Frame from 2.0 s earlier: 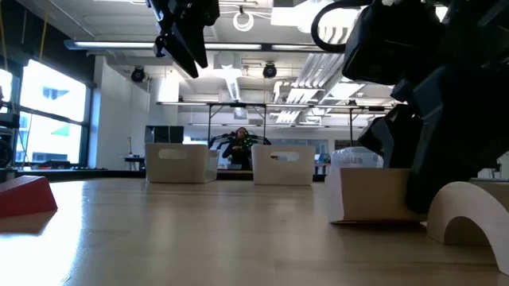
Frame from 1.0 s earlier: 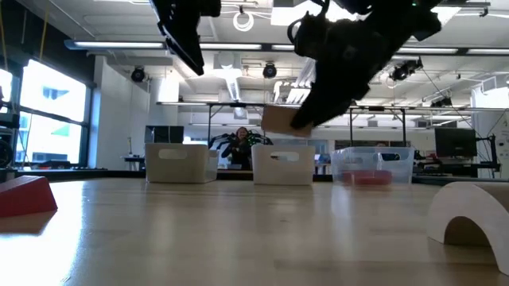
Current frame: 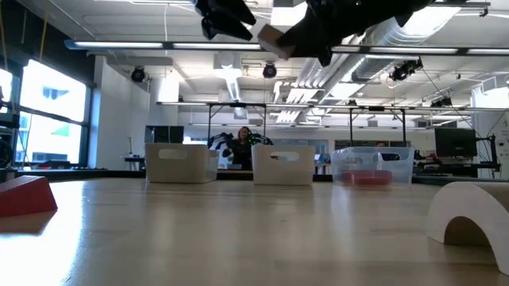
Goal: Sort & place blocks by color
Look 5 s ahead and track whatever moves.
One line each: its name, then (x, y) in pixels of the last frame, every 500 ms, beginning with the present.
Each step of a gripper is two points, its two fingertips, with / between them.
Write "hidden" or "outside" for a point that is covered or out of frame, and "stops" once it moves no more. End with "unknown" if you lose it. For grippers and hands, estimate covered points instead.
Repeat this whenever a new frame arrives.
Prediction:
rectangular wooden block: (276, 41) (275, 29) (275, 21) (274, 14) (271, 14) (247, 44) (206, 86) (192, 107) (190, 129) hidden hidden
robot's left gripper: (251, 38)/(255, 26) (258, 29)/(264, 17) (263, 22)/(269, 8) (270, 11)/outside (272, 5)/outside (251, 40)/(254, 36) (204, 81)/(208, 80) (191, 109)/(196, 109) (191, 132)/(196, 132) (182, 134)/(191, 134) (182, 120)/(192, 119)
robot's right gripper: (278, 46)/(279, 53) (276, 33)/(276, 40) (277, 26)/(275, 33) (274, 12)/(272, 20) (274, 10)/(272, 18) (274, 27)/(274, 42) (279, 34)/(278, 50) (279, 34)/(278, 51) (279, 34)/(278, 51) (280, 35)/(279, 52) (282, 30)/(280, 49)

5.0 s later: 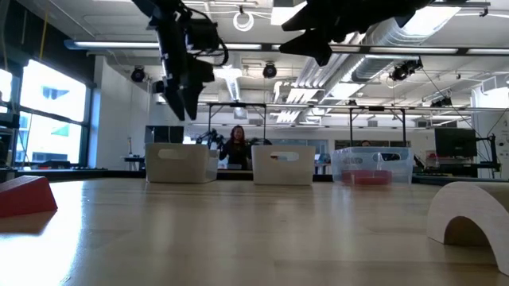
robot's left gripper: (182, 120)/(192, 119) (195, 87)/(204, 83) (198, 61)/(201, 50) (195, 49)/(197, 37) (192, 41)/(192, 27) (191, 41)/(192, 26) (191, 41)/(192, 26) (191, 41)/(192, 26) (163, 43)/(157, 29) (123, 44)/(108, 32) (87, 71)/(78, 60)
robot's right gripper: (282, 30)/(280, 49) (293, 27)/(289, 52) (358, 27)/(357, 67) outside outside outside (176, 99)/outside outside outside outside (310, 92)/(318, 103)

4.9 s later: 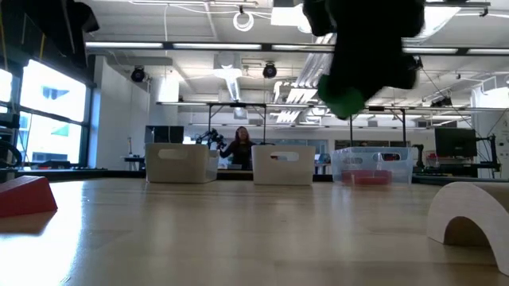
green cylinder block: (340, 96) (262, 80) (276, 103) (282, 131) (282, 139) hidden hidden hidden hidden hidden hidden
red wedge block: (25, 197) (25, 197) (25, 197) (25, 197) (25, 197) (25, 197) (25, 197) (25, 197) (33, 198) (117, 171) (193, 129)
robot's left gripper: (90, 69)/(79, 59) (69, 87)/(74, 78) (81, 82)/(98, 65) (89, 105)/(108, 86) (78, 129)/(105, 110) (44, 127)/(73, 100) (26, 134)/(59, 108) (15, 216)/(48, 209) (42, 213)/(51, 211) (127, 181)/(136, 178) (197, 136)/(205, 131)
robot's right gripper: (340, 101)/(347, 113) (255, 84)/(261, 90) (270, 108)/(275, 109) (280, 139)/(284, 140) (278, 144)/(284, 145) (280, 136)/(286, 138) (284, 108)/(290, 112) (292, 110)/(297, 113) (291, 110)/(296, 113) (281, 94)/(285, 98) (285, 63)/(287, 69)

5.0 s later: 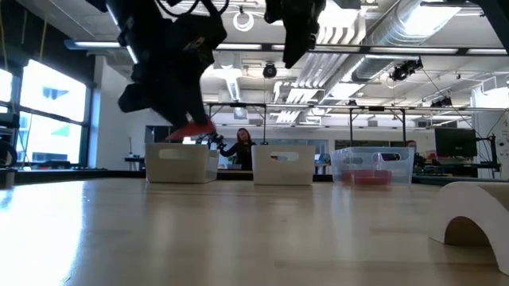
red wedge block: (193, 129) (207, 76) (230, 45) (246, 10) (243, 2) hidden hidden hidden hidden (259, 26) (299, 71)
robot's left gripper: (197, 136)/(205, 131) (209, 82)/(215, 75) (228, 52)/(233, 43) (246, 17)/(248, 6) (246, 3)/outside outside outside outside outside (242, 26)/(246, 6) (238, 39)/(242, 22)
robot's right gripper: (285, 63)/(287, 69) (320, 82)/(321, 88) (315, 60)/(317, 70) (295, 32)/(296, 46) outside/(269, 19) outside outside outside outside (246, 29)/(250, 39) (290, 82)/(297, 87)

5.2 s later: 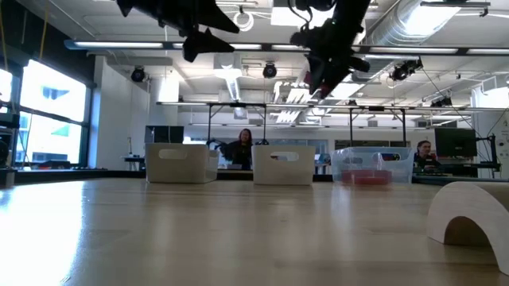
red wedge block: (317, 84) (350, 93) (356, 121) (363, 149) (367, 167) (367, 170) (367, 173) stops
robot's left gripper: (234, 48)/(239, 32) (228, 57)/(235, 45) (226, 59)/(233, 49) (223, 62)/(231, 52) (222, 63)/(230, 54) (211, 60)/(219, 50) (196, 61)/(204, 49) (197, 59)/(206, 45) (194, 61)/(201, 47) (185, 66)/(192, 51) (185, 64)/(192, 49)
robot's right gripper: (310, 94)/(317, 97) (345, 107)/(352, 107) (360, 145)/(367, 145) (362, 160)/(370, 160) (353, 151)/(372, 152) (343, 130)/(362, 130) (327, 99)/(353, 109) (322, 53)/(359, 76) outside outside outside

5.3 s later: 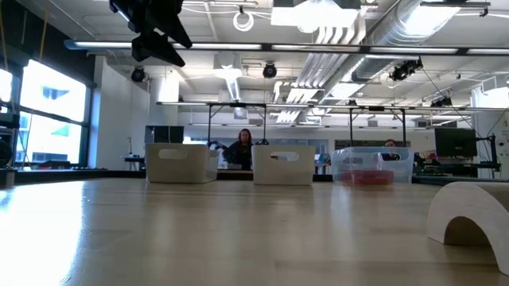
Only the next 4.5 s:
wooden arch block: (474, 221) (474, 221) (474, 221) (474, 221) (467, 217) (371, 92) (305, 25) (262, 4) (238, 5) (228, 3)
robot's left gripper: (185, 65)/(192, 49) (185, 65)/(192, 50) (184, 65)/(191, 50) (184, 66)/(191, 51) (184, 66)/(191, 51) (185, 63)/(190, 46) (194, 49)/(193, 28) (209, 20)/outside outside outside
robot's right gripper: outside (403, 24)/(477, 71) (474, 126)/outside (501, 226)/outside outside (356, 79)/(380, 96) outside/(307, 19) outside/(269, 9) outside/(242, 8) outside/(227, 4)

